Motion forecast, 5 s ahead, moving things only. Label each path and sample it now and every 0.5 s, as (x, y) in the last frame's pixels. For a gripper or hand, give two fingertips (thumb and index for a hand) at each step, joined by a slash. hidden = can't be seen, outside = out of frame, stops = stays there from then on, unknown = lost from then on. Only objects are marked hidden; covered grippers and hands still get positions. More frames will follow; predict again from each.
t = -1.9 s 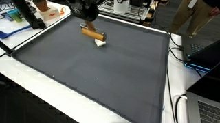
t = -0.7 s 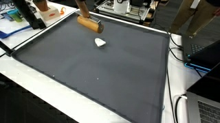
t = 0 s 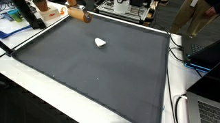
wooden hand roller: (77, 10) (91, 4) (96, 2) (93, 3) (92, 4) (91, 4) (90, 6) (91, 8) (93, 11) (92, 16) (88, 21)
bystander's hand: (206, 13)/(208, 16) (209, 15)/(212, 18) outside outside outside (216, 14)/(218, 17) stops

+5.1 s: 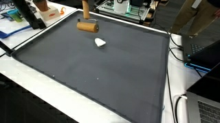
wooden hand roller: (87, 22) (88, 22) (93, 22) (94, 19) (94, 16) (95, 14) (97, 19) (99, 25) (100, 30) (101, 32) (100, 35)
bystander's hand: (215, 14)/(217, 16) (215, 14)/(217, 16) (214, 13)/(216, 16) (214, 13)/(215, 16) (213, 13)/(214, 16) stops
gripper: outside outside outside outside outside outside outside (94, 4)/(100, 8) (95, 11)/(100, 15) (95, 14)/(100, 17) (95, 18)/(100, 21)

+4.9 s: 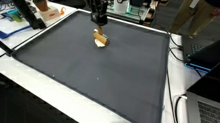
wooden hand roller: (100, 35) (99, 36) (98, 38) (92, 35) (86, 32) (91, 32) (97, 34) (99, 34) (99, 35) (100, 29) (103, 21)
gripper: (95, 18)/(100, 21) (94, 19)/(99, 22) (92, 20)/(97, 24) (87, 23)/(93, 27) (81, 10)/(87, 13) (90, 12)/(96, 16) (94, 15)/(100, 19) (93, 19)/(99, 22) (95, 17)/(101, 21) (98, 17)/(104, 21) outside

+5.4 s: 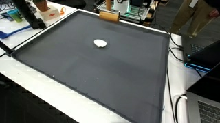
wooden hand roller: (109, 12) (109, 12) (107, 14) (105, 12) (104, 14) (102, 17) (97, 20) (95, 21) stops
gripper: outside outside outside outside outside outside outside outside/(103, 0) outside/(102, 0) outside/(100, 0) outside

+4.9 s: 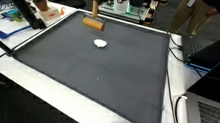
wooden hand roller: (94, 19) (96, 22) (96, 27) (98, 28) (98, 28) (98, 29) (98, 31) (97, 32) (96, 32) (92, 32) (89, 31)
gripper: outside outside (92, 2)/(101, 5) (93, 4)/(102, 7) (91, 2)/(101, 5) (92, 7)/(101, 10) (90, 9)/(99, 12) (86, 6)/(95, 10) (85, 9)/(94, 12) (77, 6)/(87, 10) (74, 11)/(83, 14)

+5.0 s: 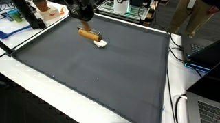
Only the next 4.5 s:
wooden hand roller: (89, 31) (89, 34) (90, 36) (92, 36) (94, 36) (88, 30) (91, 26) (93, 22) (95, 19) (87, 23)
gripper: (74, 11)/(83, 14) (73, 14)/(83, 17) (74, 17)/(83, 21) (76, 16)/(86, 20) (79, 19)/(88, 23) (71, 7)/(80, 12) outside outside outside outside

